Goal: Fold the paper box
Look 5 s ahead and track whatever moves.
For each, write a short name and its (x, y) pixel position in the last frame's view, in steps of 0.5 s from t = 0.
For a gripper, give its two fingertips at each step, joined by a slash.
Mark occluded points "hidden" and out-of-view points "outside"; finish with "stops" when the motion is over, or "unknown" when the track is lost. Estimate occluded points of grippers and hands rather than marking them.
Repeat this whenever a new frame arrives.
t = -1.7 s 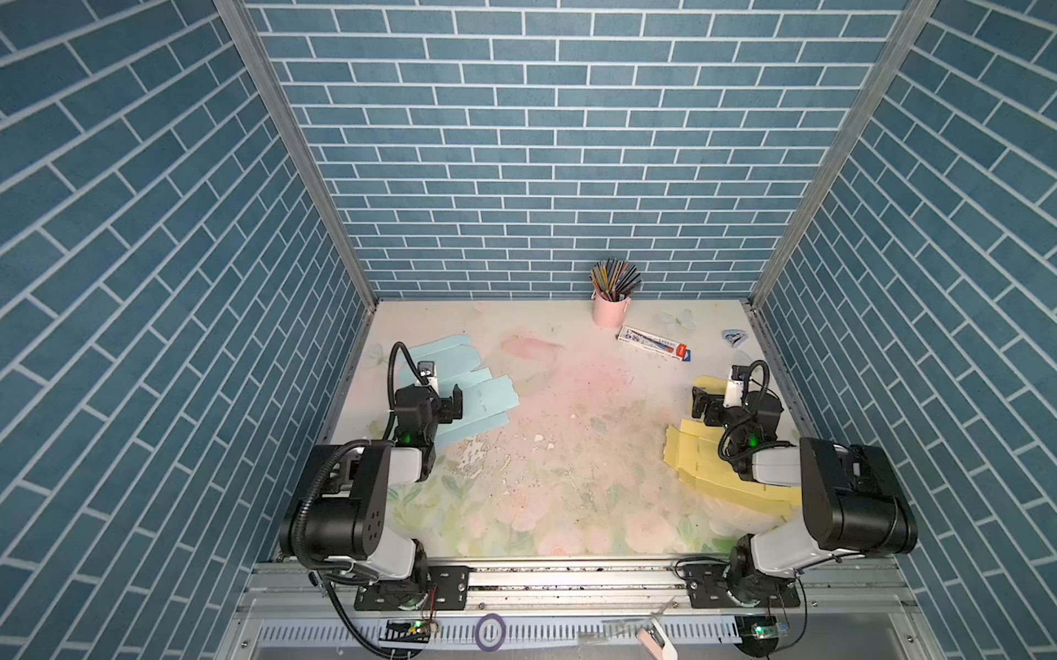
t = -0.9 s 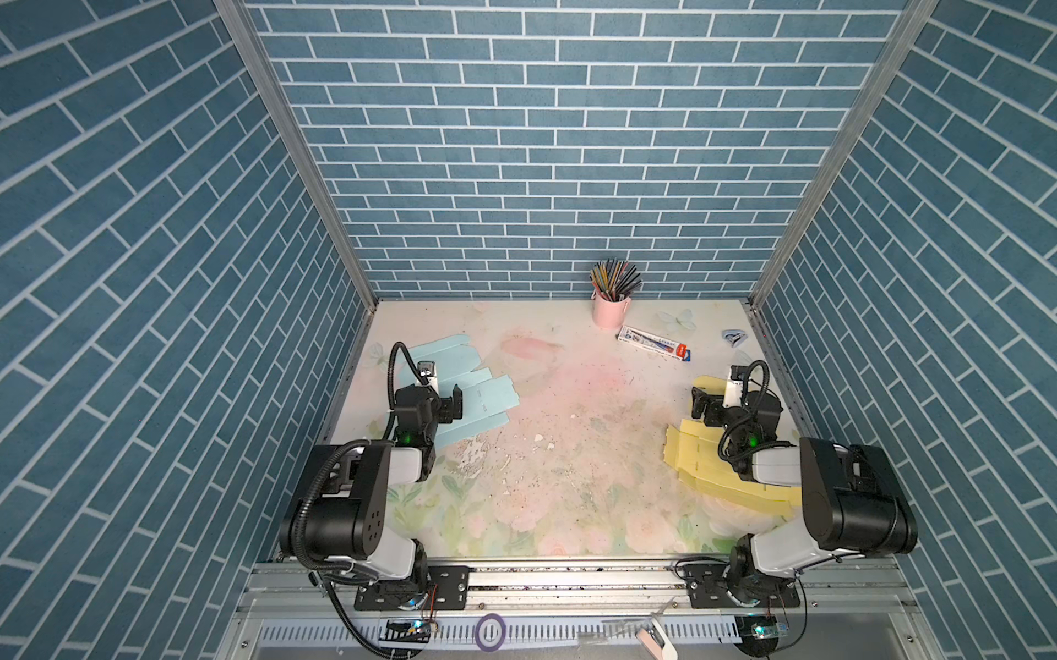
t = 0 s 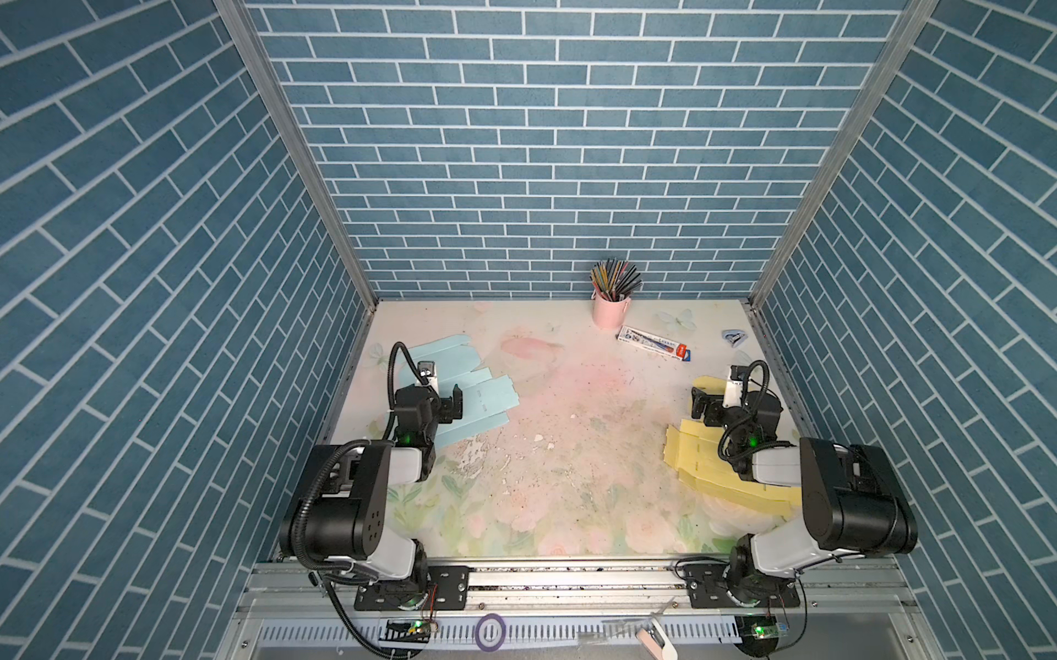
robot's left gripper: (416, 386)/(455, 387) (416, 386)/(455, 387) (416, 386)/(455, 387) (416, 386)/(455, 387) (401, 365)/(444, 361) (453, 386)/(489, 373) (464, 410)/(498, 395) (465, 422)/(499, 408) (483, 427)/(518, 416) (529, 437)/(564, 432) (468, 406)/(504, 396)
robot's right gripper: (695, 390)/(733, 391) (696, 389)/(734, 391) (696, 390)/(734, 392) (698, 389)/(736, 392) (719, 366)/(762, 376) (649, 366)/(690, 370) (594, 398)/(632, 390) (585, 405)/(622, 398) (583, 387)/(621, 381) (601, 395)/(636, 397) (604, 401)/(639, 403)

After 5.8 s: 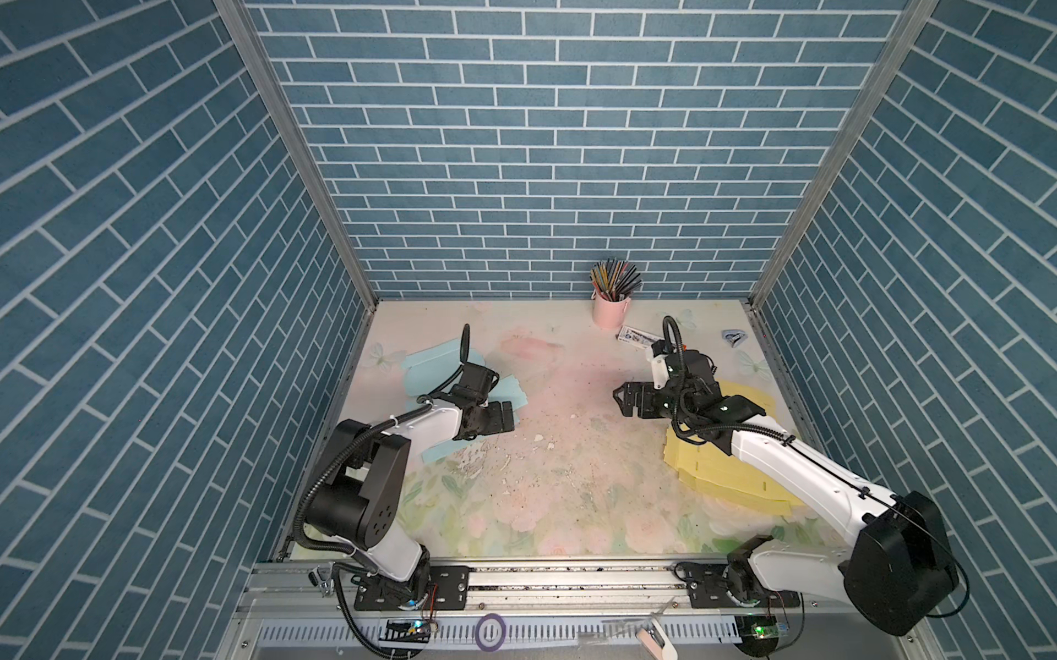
light blue flat paper box: (457, 399) (486, 414) (514, 428) (525, 434) (538, 435) (558, 436) stops
robot's left gripper: (474, 428)/(511, 422) (556, 441)/(592, 438) (516, 419)/(551, 413) (511, 435)/(546, 430) (541, 440)/(574, 434) (549, 441)/(582, 435) (509, 421)/(542, 414) (511, 425)/(544, 418) (529, 446)/(562, 438) (499, 433)/(534, 425) (489, 453)/(525, 446)
robot's right gripper: (615, 393)/(651, 393) (620, 398)/(656, 398) (619, 404)/(653, 406) (622, 415)/(654, 421) (623, 412)/(653, 418) (622, 414)/(650, 421) (606, 426)/(638, 431) (604, 424)/(636, 429) (603, 422)/(635, 427) (602, 423)/(633, 428) (596, 431)/(623, 439)

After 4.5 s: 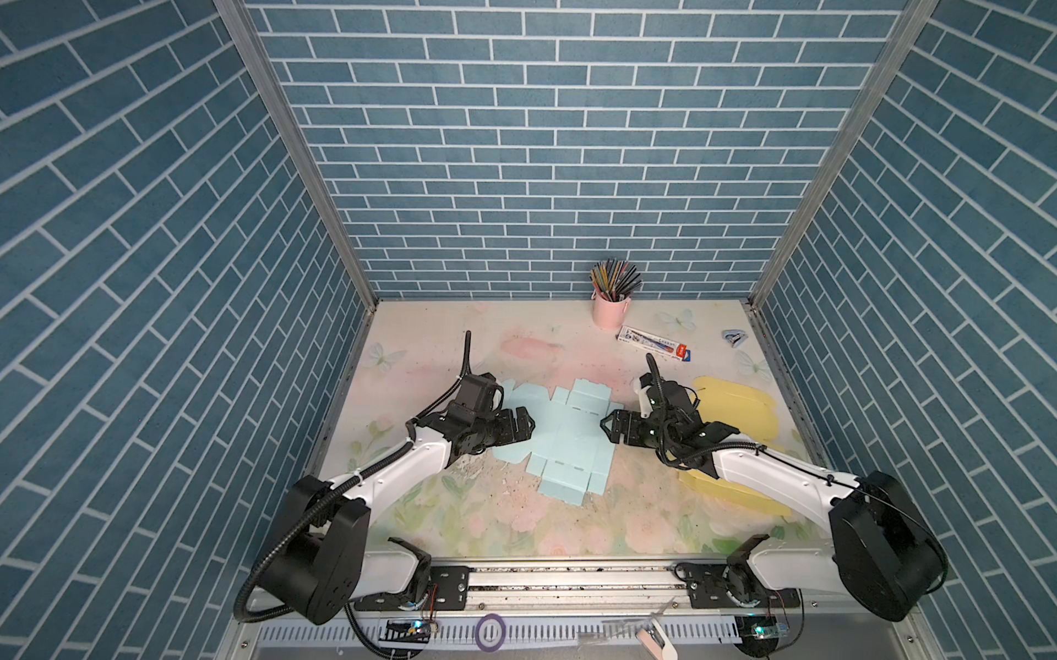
robot's left gripper: (499, 433)/(534, 425) (489, 453)/(525, 446) (506, 429)/(538, 425) (515, 426)/(544, 421) (514, 429)/(543, 425) (514, 440)/(543, 436) (513, 447)/(543, 442) (511, 453)/(541, 448) (495, 433)/(525, 426) stops
robot's right gripper: (602, 423)/(633, 428) (596, 431)/(623, 439) (598, 435)/(620, 445) (593, 434)/(610, 442) (593, 433)/(606, 440) (595, 434)/(603, 438) (598, 432)/(600, 433) stops

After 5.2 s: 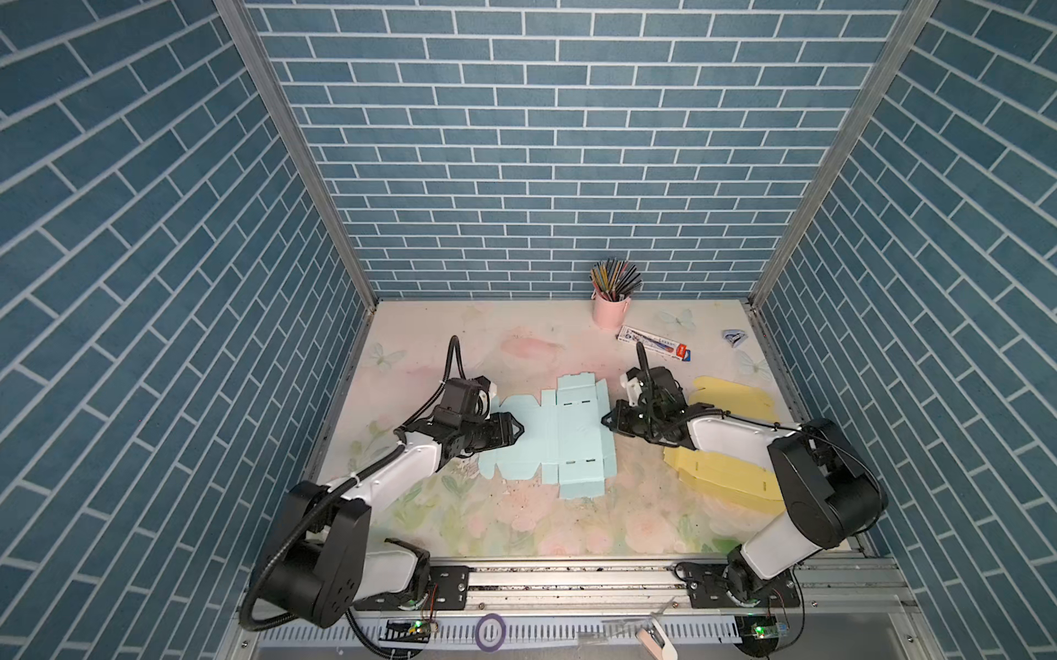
light blue flat paper box: (552, 436) (557, 446) (557, 457) (557, 457) (554, 457) (556, 456) (561, 458) stops
robot's left gripper: (503, 435)/(523, 430) (515, 423)/(519, 422) (514, 426)/(519, 424) (512, 433)/(518, 431) (511, 432)/(517, 430) (510, 432)/(516, 430) (512, 420)/(518, 418) (529, 396)/(529, 396) (544, 370)/(544, 370) (551, 363)/(551, 363) (556, 357)/(556, 357)

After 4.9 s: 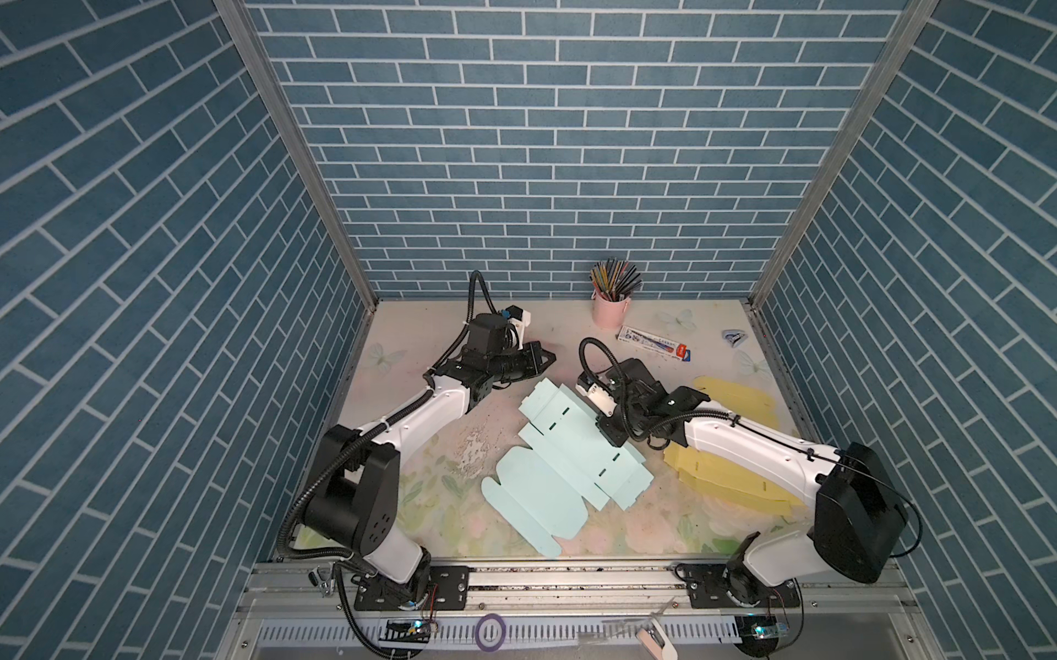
robot's left gripper: (555, 357)/(555, 357) (565, 363)/(565, 363) (565, 378)/(565, 378) (575, 395)/(575, 395) (578, 397)/(578, 397) (579, 399)/(579, 399) (520, 399)/(520, 399) (519, 422)/(519, 422) (535, 434)/(535, 434) (548, 437)/(548, 437) (524, 419)/(524, 419)

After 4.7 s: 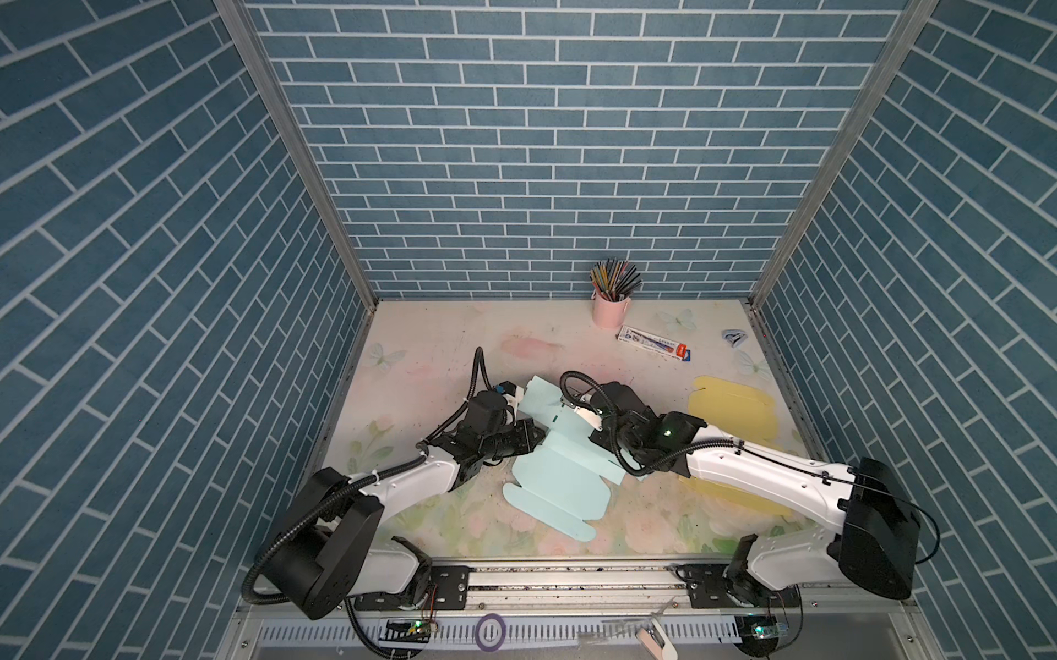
robot's left gripper: (544, 433)/(544, 433) (502, 406)/(502, 406) (497, 377)/(497, 377) (517, 383)/(517, 383) (522, 402)/(522, 402) (530, 414)/(530, 414) (527, 429)/(529, 429) (529, 428)/(538, 428) (530, 424)/(542, 426) (532, 419)/(545, 422) (535, 415)/(545, 418)
robot's right gripper: (597, 410)/(597, 409) (594, 399)/(594, 399) (579, 400)/(579, 399) (569, 397)/(569, 396) (564, 396)/(564, 396) (564, 399)/(564, 398) (564, 399)/(564, 398) (565, 400)/(565, 399) (566, 400)/(566, 400) (567, 403)/(567, 402) (563, 412)/(563, 408)

